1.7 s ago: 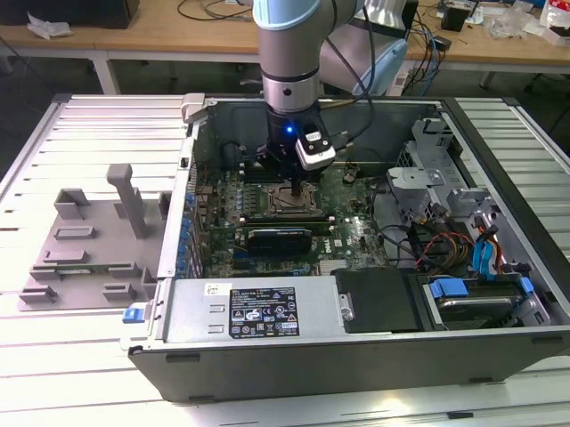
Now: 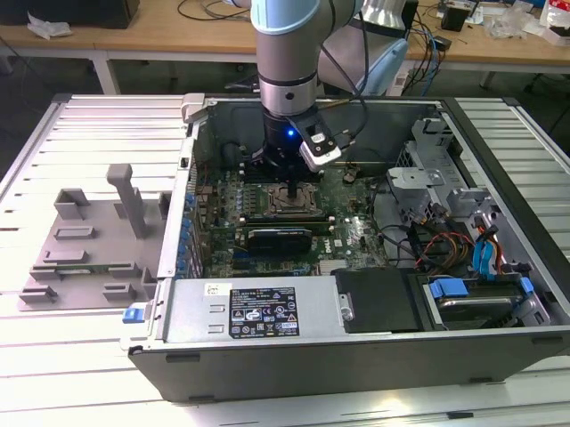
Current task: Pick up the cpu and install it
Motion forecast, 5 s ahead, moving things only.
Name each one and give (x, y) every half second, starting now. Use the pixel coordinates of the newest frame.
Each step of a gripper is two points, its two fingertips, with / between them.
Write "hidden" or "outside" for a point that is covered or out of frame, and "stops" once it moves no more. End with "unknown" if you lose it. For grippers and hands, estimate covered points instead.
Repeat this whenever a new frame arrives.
gripper: (292, 195)/(292, 195) (292, 194)/(292, 194) (293, 188)/(293, 188) (293, 190)/(293, 190) (294, 190)/(294, 190) (294, 190)/(294, 190) (294, 189)/(294, 189) (294, 189)/(294, 189) (295, 185)/(294, 186) (295, 180)/(295, 180) (295, 181)/(295, 181)

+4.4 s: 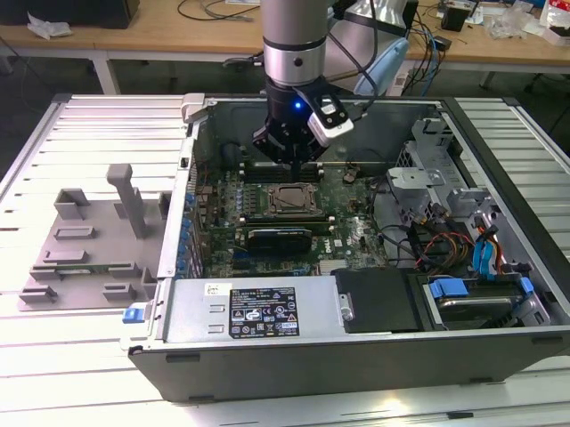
gripper: (295, 180)/(295, 180) (295, 180)/(295, 180) (296, 186)/(296, 186) (297, 192)/(297, 192) (298, 198)/(297, 198) (292, 202)/(291, 202) (291, 204)/(290, 204) (290, 206)/(289, 206) stops

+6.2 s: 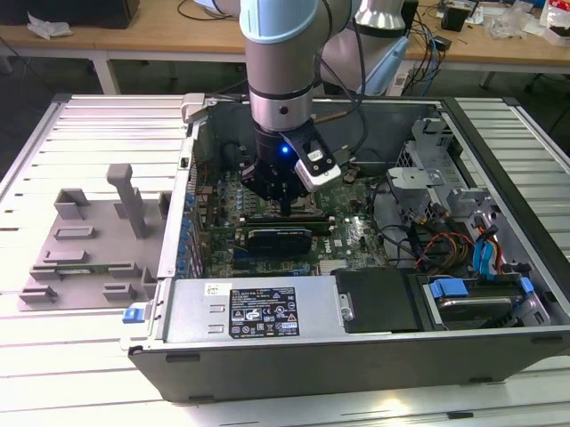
gripper: (286, 214)/(285, 214) (280, 212)/(280, 212) (277, 211)/(277, 211) (276, 211)/(276, 211) (275, 211)/(274, 211) (274, 212)/(274, 212) (274, 213)/(274, 213) stops

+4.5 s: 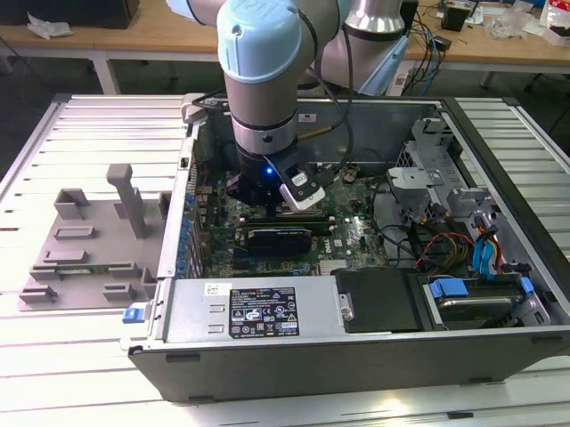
gripper: (272, 214)/(271, 214) (272, 216)/(271, 216) (271, 214)/(271, 214) (270, 213)/(270, 213) (269, 212)/(269, 212) (267, 212)/(267, 213) (267, 212)/(267, 212) (267, 206)/(267, 206) (268, 200)/(268, 200) (272, 205)/(271, 205) (291, 205)/(291, 205)

